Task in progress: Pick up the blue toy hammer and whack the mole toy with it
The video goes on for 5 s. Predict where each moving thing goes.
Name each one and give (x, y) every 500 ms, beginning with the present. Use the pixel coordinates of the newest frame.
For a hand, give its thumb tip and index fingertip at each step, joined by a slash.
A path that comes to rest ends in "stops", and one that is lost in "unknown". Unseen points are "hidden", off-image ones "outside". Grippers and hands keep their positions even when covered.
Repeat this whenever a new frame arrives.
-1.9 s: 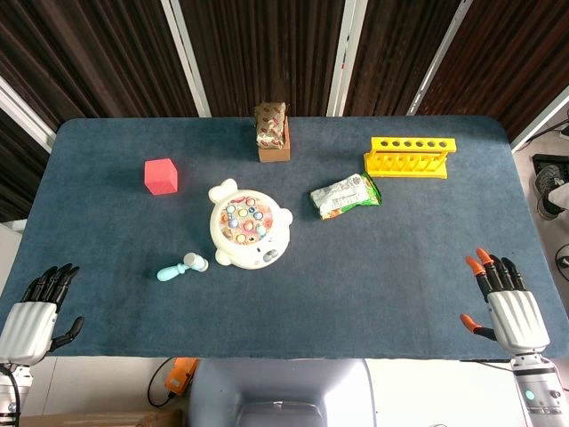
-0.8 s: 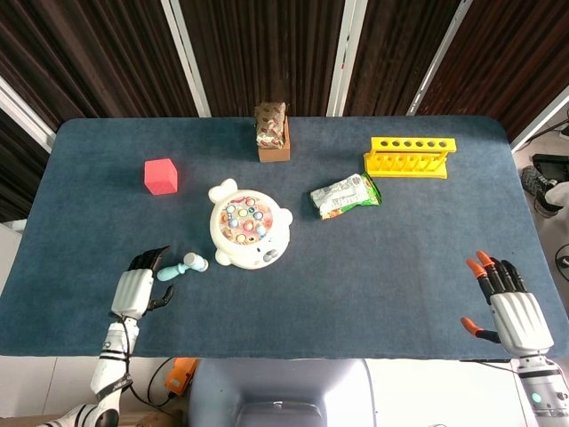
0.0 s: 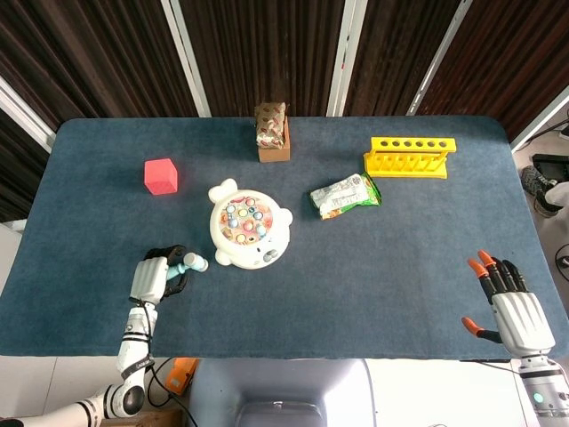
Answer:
blue toy hammer: (184, 266) (184, 266) (184, 267) (185, 268) (185, 268) (182, 266) (177, 258) (178, 245) (198, 228) (220, 217) (226, 220)
left robot hand: (186, 275)/(184, 248) (187, 273)/(185, 252) (187, 272)/(185, 254) (188, 273)/(185, 256) (188, 273)/(185, 256) (186, 272)/(182, 254) (180, 266)/(171, 246) (180, 254)/(169, 233) (198, 242)/(191, 217) (220, 228)/(213, 206) (225, 229)/(220, 211)

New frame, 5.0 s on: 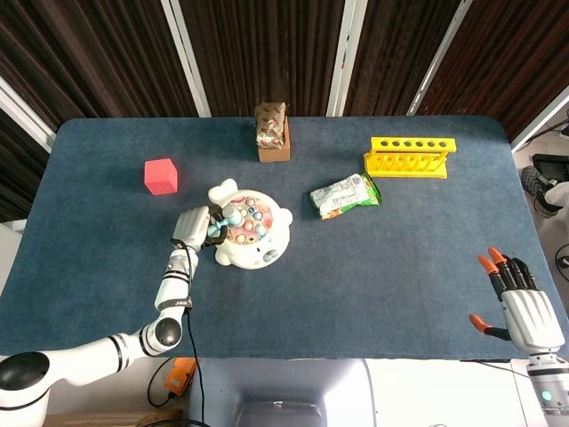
blue toy hammer: (226, 220) (233, 218) (238, 222) (239, 223) (199, 243) (185, 262) (187, 264) stops
left robot hand: (225, 229)/(220, 211) (232, 228)/(227, 209) (236, 231)/(231, 212) (237, 231)/(233, 211) (198, 252)/(196, 230) (185, 270)/(180, 249) (189, 271)/(184, 252) (189, 272)/(186, 253) (190, 273)/(192, 246) (189, 275)/(192, 238) (167, 283)/(171, 241)
right robot hand: (471, 316)/(479, 256) (470, 317)/(478, 257) (472, 317)/(481, 257) (473, 317)/(481, 258) (468, 320)/(475, 261) (461, 323)/(466, 263) stops

